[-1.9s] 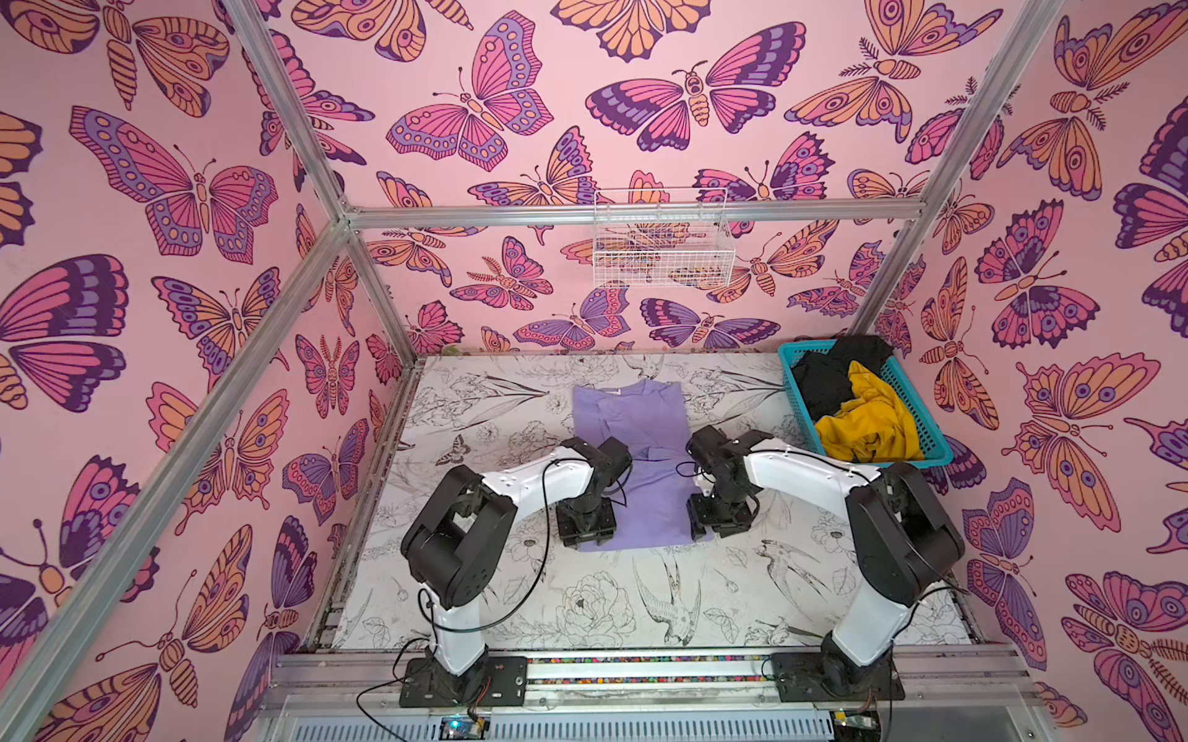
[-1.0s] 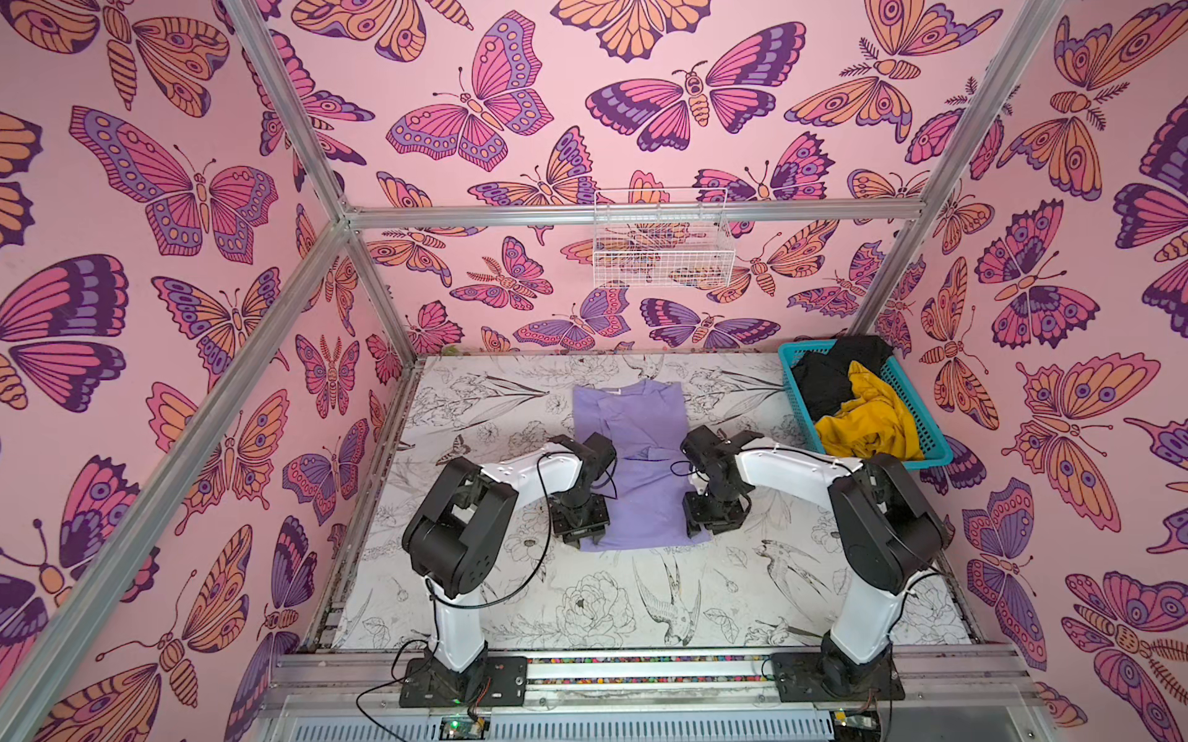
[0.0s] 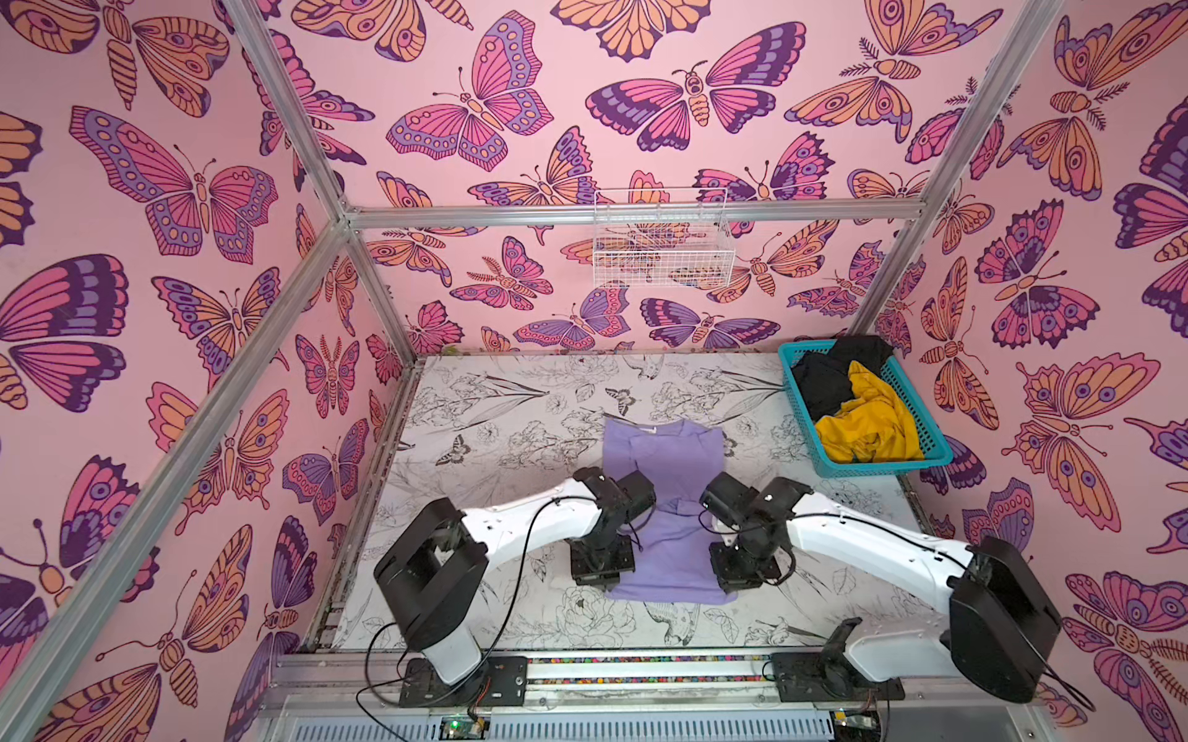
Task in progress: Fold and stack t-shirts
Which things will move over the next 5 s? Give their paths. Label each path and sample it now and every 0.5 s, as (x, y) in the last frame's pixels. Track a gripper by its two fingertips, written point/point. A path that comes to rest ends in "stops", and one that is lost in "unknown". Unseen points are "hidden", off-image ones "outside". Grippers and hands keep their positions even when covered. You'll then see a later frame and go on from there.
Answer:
purple t-shirt: (665, 508) (655, 549) (660, 551) (661, 538) (659, 530) (659, 527) (658, 525) (658, 520) (658, 513) stops
robot's left gripper: (606, 589)/(608, 588) (590, 639)/(592, 639) (593, 628)/(594, 627) (601, 564)/(603, 563) (601, 530)/(603, 530) (605, 527)/(607, 526) (603, 505)/(605, 505) (608, 503)/(611, 503) (613, 462)/(623, 460) (594, 451)/(616, 447) (591, 473)/(614, 465)
robot's right gripper: (726, 589)/(728, 589) (733, 627)/(736, 627) (735, 628)/(738, 628) (736, 573)/(739, 573) (720, 530)/(722, 529) (715, 521)/(718, 520) (715, 521)/(717, 521) (714, 508)/(727, 506) (708, 476)/(720, 474) (694, 482)/(697, 481) (678, 522)/(679, 522)

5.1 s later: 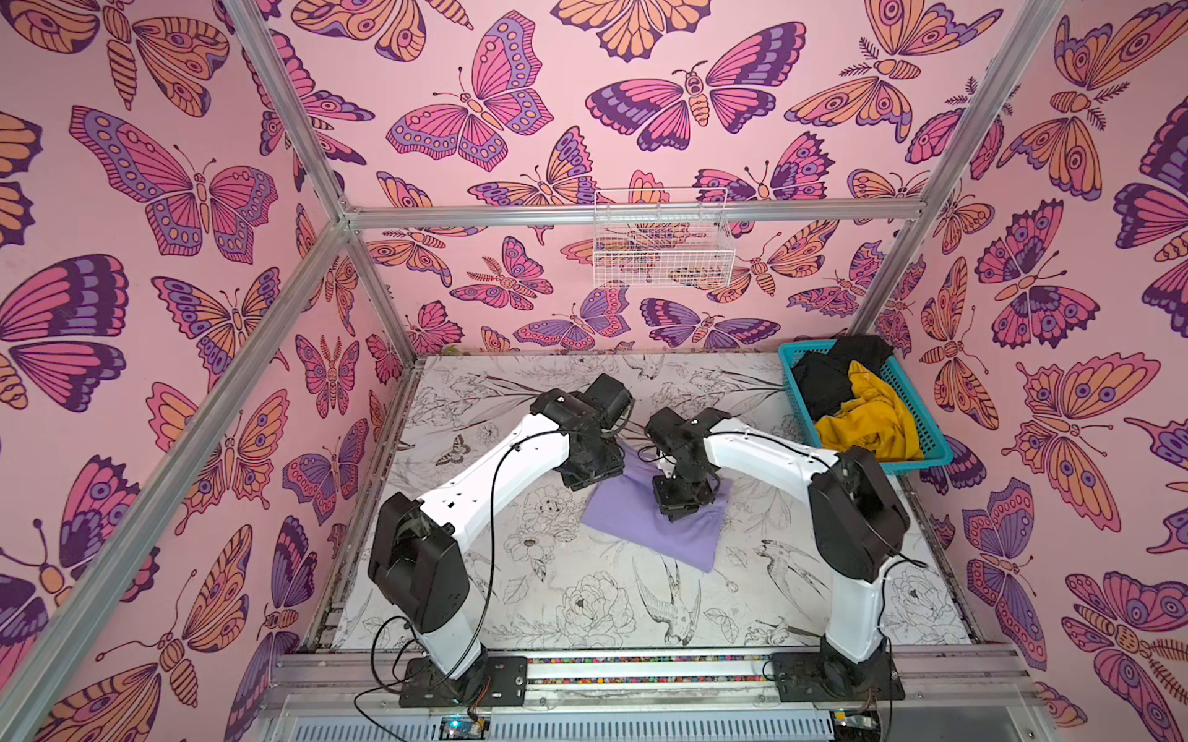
purple t-shirt: (657, 508) (657, 506) (657, 508) (657, 508) (657, 505) (657, 504) (658, 502) (665, 499) (670, 500) (659, 493) (574, 464)
robot's left gripper: (589, 481)/(611, 473) (580, 497)/(602, 488) (626, 463)/(645, 456) (643, 467)/(650, 465) (652, 451)/(660, 449) (624, 452)/(632, 451) (613, 447)/(621, 445) (632, 470)/(637, 468) (654, 489)/(655, 489) (647, 482)/(648, 482) (556, 460)/(556, 459)
robot's right gripper: (671, 518)/(672, 518) (700, 454)/(701, 454) (708, 436)/(709, 435) (731, 467)/(732, 467) (721, 512)/(722, 512) (710, 504)/(711, 504) (718, 498)/(719, 498) (723, 491)/(723, 490) (743, 453)/(744, 453) (766, 456)/(768, 456) (774, 472)/(777, 472)

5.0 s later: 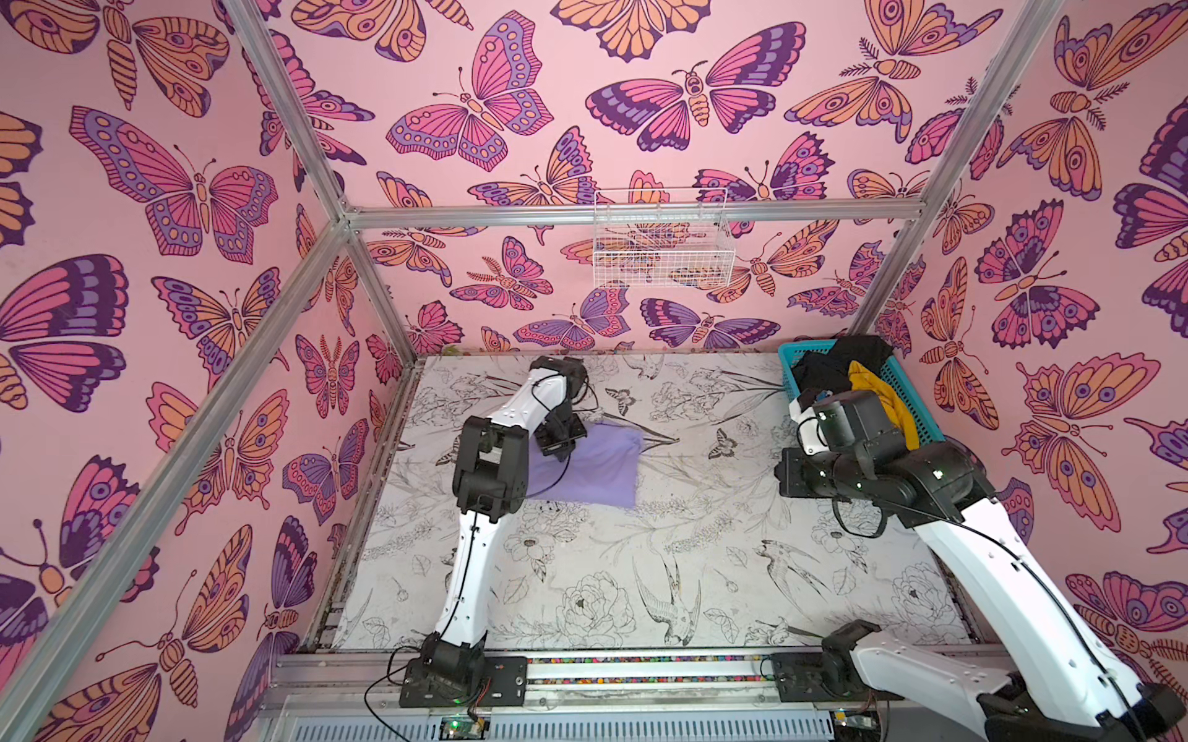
purple t-shirt: (579, 464) (498, 462) (498, 462) (498, 462) (498, 462) (498, 462) (498, 462) (498, 456) (498, 432) (498, 419) (498, 410)
robot's left gripper: (563, 460)/(563, 460) (469, 455)/(470, 455) (456, 439)/(457, 439) (448, 426)/(449, 425) (499, 516)/(500, 515) (500, 511)/(512, 503) (480, 502)/(509, 484) (480, 493)/(520, 472) (484, 450)/(520, 429) (478, 437)/(515, 418) (456, 432)/(507, 412)
robot's right gripper: (774, 471)/(777, 472) (775, 472)/(778, 472) (778, 476)/(782, 476) (787, 452)/(803, 452) (789, 452)/(803, 452) (790, 461)/(805, 460) (786, 462)/(801, 462) (792, 464)/(807, 464) (805, 470)/(821, 470) (813, 480)/(829, 480) (779, 467)/(835, 469)

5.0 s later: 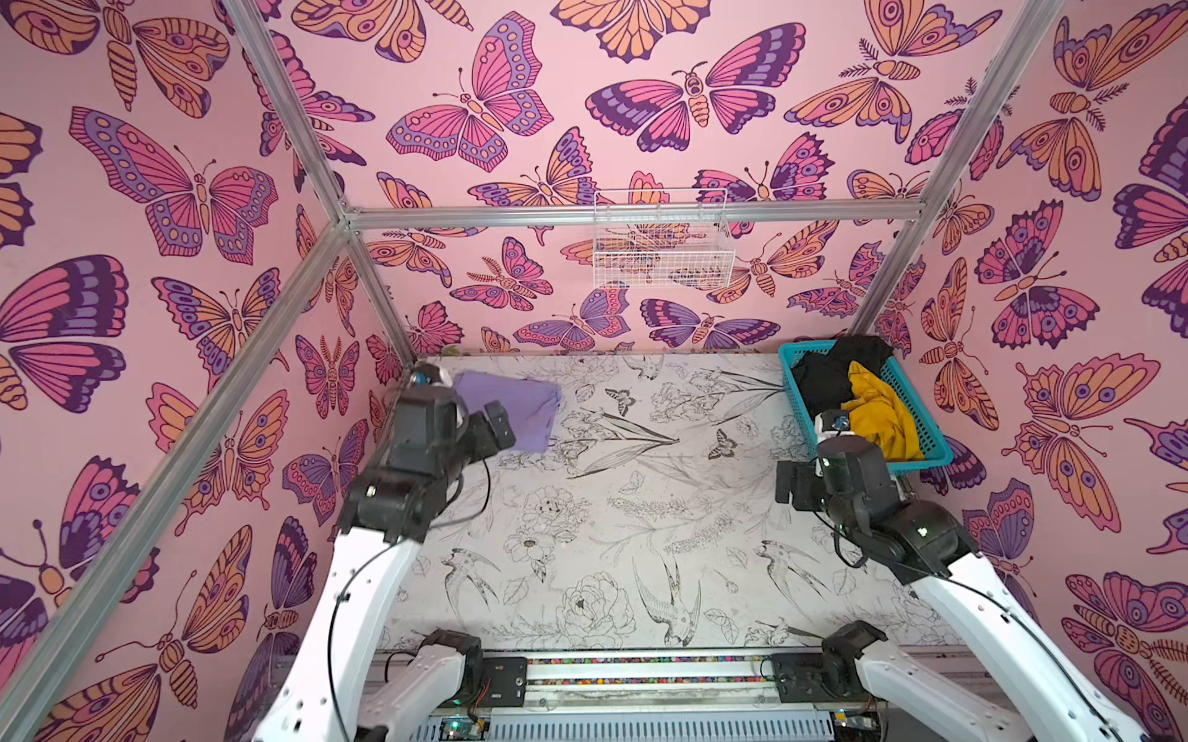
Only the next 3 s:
robot's left gripper: (456, 432)/(507, 412) (450, 479)/(501, 468) (464, 477)/(511, 478) (480, 462)/(523, 467) stops
robot's right gripper: (779, 467)/(835, 469) (788, 452)/(845, 450) (809, 453)/(865, 462) (803, 461)/(857, 470) (800, 468)/(850, 475) (778, 460)/(819, 462) (773, 452)/(813, 452)

